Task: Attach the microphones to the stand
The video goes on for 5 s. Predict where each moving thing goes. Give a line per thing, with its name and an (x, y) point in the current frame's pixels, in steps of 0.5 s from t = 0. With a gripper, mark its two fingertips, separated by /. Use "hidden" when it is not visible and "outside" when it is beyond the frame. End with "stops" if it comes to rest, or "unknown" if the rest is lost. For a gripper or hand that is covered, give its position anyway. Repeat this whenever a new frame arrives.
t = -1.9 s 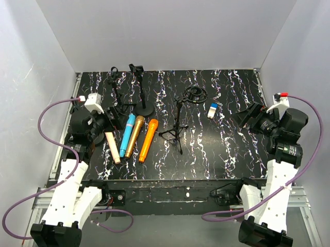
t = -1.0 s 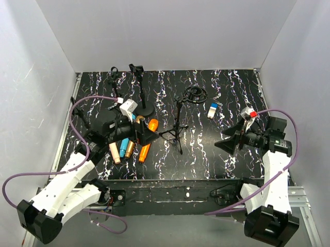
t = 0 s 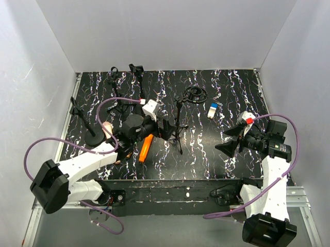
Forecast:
orange microphone: (148, 140) (148, 140) (148, 140) (148, 138) (154, 108) (201, 86) (219, 82) (224, 81) (228, 81) (228, 79) (213, 63)
left gripper: (173, 122)/(175, 130) (146, 133)/(159, 138) (144, 137)/(155, 141) (144, 137)/(153, 140) (152, 111)/(158, 116) (200, 90)/(205, 95) (216, 87)/(221, 93) (221, 85)/(227, 91) (226, 86)/(231, 91) (220, 91)/(226, 101) (159, 100)/(175, 115)
right gripper: (223, 133)/(215, 147) (223, 133)/(215, 147) (223, 133)/(215, 147) (223, 133)/(215, 148) (228, 113)/(221, 133) (220, 98)/(220, 116) (231, 76)/(225, 84) (230, 72)/(226, 76) (230, 69)/(225, 73) (228, 66)/(222, 71) (211, 54)/(206, 58)

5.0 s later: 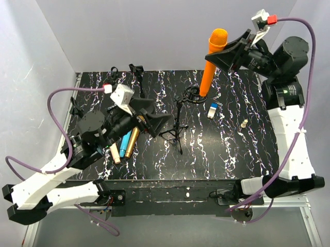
orange microphone: (212, 62) (204, 62) (200, 72) (200, 85) (205, 94) (205, 104) stops
black tripod stand with shock mount: (181, 118) (181, 118) (182, 119) (186, 123) (190, 124) stops
left gripper: (155, 101)/(172, 116) (155, 124)/(168, 134) (158, 126)/(170, 135) (159, 127)/(172, 135) (163, 130)/(173, 137) (169, 131)/(178, 138) (175, 129)/(183, 136) (180, 123)/(187, 130) (183, 119)/(188, 125) (185, 115)/(189, 120) (186, 110)/(190, 114)
right gripper: (210, 54)/(205, 58) (202, 51)/(197, 56) (198, 62)/(193, 67) (199, 76)/(194, 80) (200, 86)/(195, 91) (204, 91)/(198, 97) (219, 98)/(214, 109) (223, 114)/(218, 126) (222, 127)/(216, 139) (222, 129)/(216, 143) (222, 129)/(216, 143)

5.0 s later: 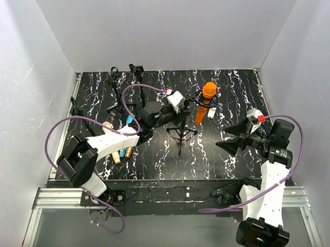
orange microphone: (205, 103) (211, 90) (217, 69) (219, 63) (216, 61) stops
black tripod stand with shock mount: (190, 122) (196, 108) (202, 88) (203, 82) (201, 81) stops
left gripper: (186, 110)/(190, 114) (193, 95)/(197, 99) (200, 75)/(204, 79) (202, 70)/(206, 74) (200, 71)/(204, 74) (197, 77)/(201, 82) (194, 82)/(200, 90) (189, 83)/(196, 91) (179, 87)/(186, 97) (150, 87)/(157, 97) (140, 91)/(149, 97)

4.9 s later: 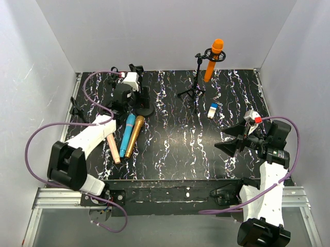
black round-base microphone stand: (142, 91) (144, 92) (146, 92) (164, 105) (188, 131) (190, 134) stops
left gripper: (140, 91)/(149, 97) (141, 91)/(149, 96) (143, 92)/(148, 95) (161, 99)/(165, 102) (189, 122)/(194, 126) (191, 129)/(196, 134) (189, 128)/(196, 137) (172, 131)/(181, 138) (153, 132)/(165, 135) (130, 130)/(153, 133) (126, 130)/(149, 134)

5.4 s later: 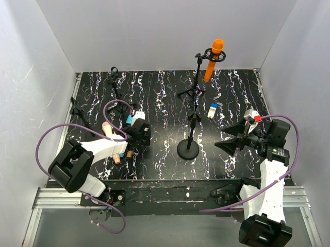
gold microphone: (136, 136) (142, 135) (146, 135) (151, 136) (156, 125) (162, 108) (166, 107) (168, 109) (160, 116) (156, 119) (155, 120)
left gripper: (132, 133)/(148, 136) (138, 133)/(151, 136) (142, 133)/(152, 135) (146, 133)/(155, 136) (153, 125)/(160, 129) (160, 111)/(166, 117) (165, 110)/(170, 116) (167, 112)/(172, 117) (160, 119)/(165, 124) (156, 121)/(162, 126) (154, 122)/(160, 127)
right gripper: (221, 130)/(214, 144) (221, 130)/(214, 144) (221, 130)/(214, 144) (221, 130)/(214, 144) (225, 124)/(218, 140) (219, 117)/(215, 137) (212, 123)/(208, 140) (205, 128)/(201, 142) (199, 131)/(195, 145) (195, 130)/(190, 142) (193, 128)/(188, 139)

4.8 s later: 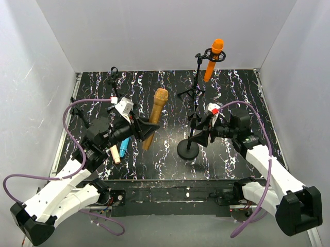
black round-base microphone stand: (190, 134) (190, 134) (189, 137) (188, 140) (188, 142) (188, 139) (189, 136) (187, 125) (181, 125) stops
gold microphone: (155, 119) (155, 120) (154, 120) (154, 120) (153, 120) (153, 121) (153, 121) (153, 121) (153, 121) (149, 121) (145, 123)
left gripper: (155, 122)/(160, 127) (154, 122)/(159, 127) (153, 123)/(159, 127) (153, 123)/(158, 127) (152, 123)/(158, 128) (152, 123)/(158, 128) (152, 123)/(158, 128) (152, 124)/(158, 128) (152, 124)/(157, 129) (149, 125)/(155, 129) (145, 127)/(151, 131)
right gripper: (193, 128)/(188, 139) (192, 127)/(188, 138) (191, 129)/(188, 138) (190, 130)/(189, 138) (189, 132)/(189, 138) (189, 130)/(188, 136) (188, 128)/(188, 133) (186, 119)/(187, 124) (181, 118)/(181, 123) (180, 112)/(185, 132) (192, 128)/(192, 146)

